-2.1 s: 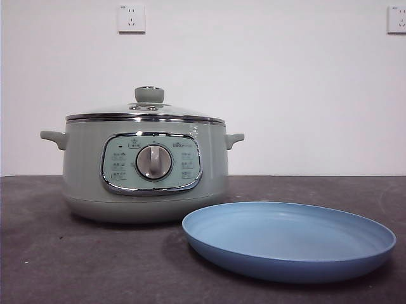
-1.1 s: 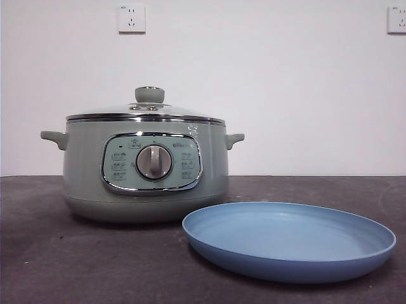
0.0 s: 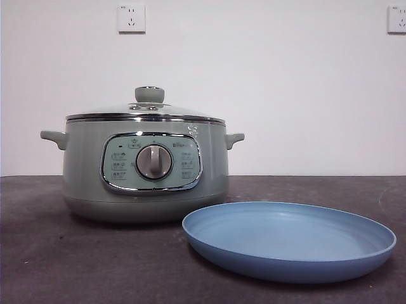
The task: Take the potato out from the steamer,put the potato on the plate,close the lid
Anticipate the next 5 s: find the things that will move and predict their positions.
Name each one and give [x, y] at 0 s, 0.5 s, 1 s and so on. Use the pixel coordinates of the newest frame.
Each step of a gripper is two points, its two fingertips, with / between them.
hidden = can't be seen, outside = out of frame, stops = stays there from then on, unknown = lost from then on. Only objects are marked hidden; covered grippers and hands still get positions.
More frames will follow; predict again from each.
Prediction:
glass steamer lid with knob: [146, 111] [146, 111] [146, 111] [146, 111] [146, 111] [146, 111] [145, 109] [127, 54] hidden hidden hidden
left gripper: outside [24, 5]/[56, 0] [100, 42]/[138, 17] [133, 85]/[171, 71] [137, 102]/[173, 94] [140, 101]/[166, 99] [139, 99]/[165, 96] [119, 36]/[147, 33] outside outside outside
right gripper: outside outside outside outside outside outside outside outside [276, 8]/[310, 35] [159, 20]/[209, 59] [125, 108]/[179, 118]

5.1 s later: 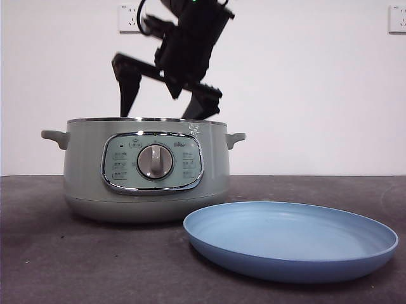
glass steamer lid with knob: hidden hidden hidden hidden hidden hidden [77, 11] [123, 61] [147, 105] [146, 109] [147, 111]
orange-brown potato: hidden hidden [169, 62] [240, 13] [292, 122] [288, 222] stops
left gripper: outside outside outside outside outside outside outside [115, 43]/[144, 41] [140, 92]/[166, 91] [140, 98]/[166, 97] [118, 68]/[149, 60]
right gripper: [122, 120]/[176, 125] [121, 150]/[175, 153] [141, 73]/[187, 85] [215, 11]/[262, 13] [256, 122]/[316, 119] [250, 221]/[313, 216] [247, 196]/[319, 196] [265, 75]/[331, 101] outside outside outside

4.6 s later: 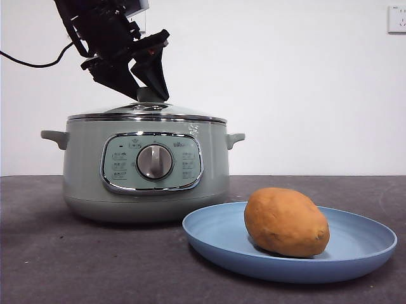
left gripper: [141, 102]/[167, 99] [112, 58]/[144, 49] [84, 16]/[121, 0] outside outside outside outside outside outside outside outside

